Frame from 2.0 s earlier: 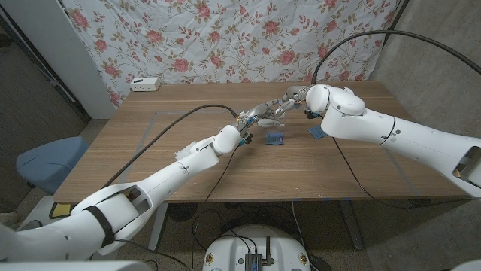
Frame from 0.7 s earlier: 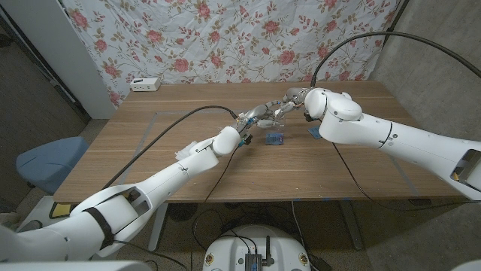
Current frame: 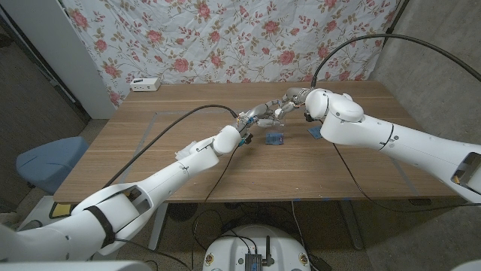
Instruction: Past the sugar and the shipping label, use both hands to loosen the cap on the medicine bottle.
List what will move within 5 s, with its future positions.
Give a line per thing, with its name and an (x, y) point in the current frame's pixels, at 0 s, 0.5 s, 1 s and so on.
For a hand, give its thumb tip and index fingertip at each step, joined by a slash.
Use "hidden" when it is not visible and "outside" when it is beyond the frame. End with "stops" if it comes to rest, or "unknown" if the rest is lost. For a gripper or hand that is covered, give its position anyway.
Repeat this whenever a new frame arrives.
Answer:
robot's right hand: (278, 113) (277, 113) (277, 113) (278, 113) (277, 113) (277, 113) (277, 114) (276, 113) (277, 110) (276, 107) (275, 104)

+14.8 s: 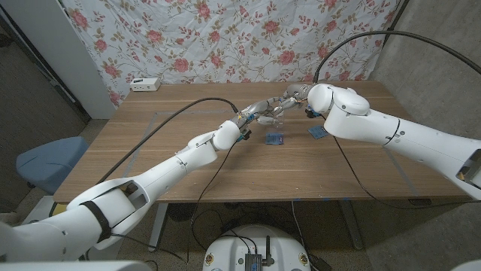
right hand: (274, 113)/(283, 107) (276, 114)/(283, 107) (277, 114)/(283, 107) (277, 114)/(283, 108) (279, 115)/(282, 108) (281, 115)/(281, 108) (283, 114)/(281, 107) (285, 113)/(281, 106) stops

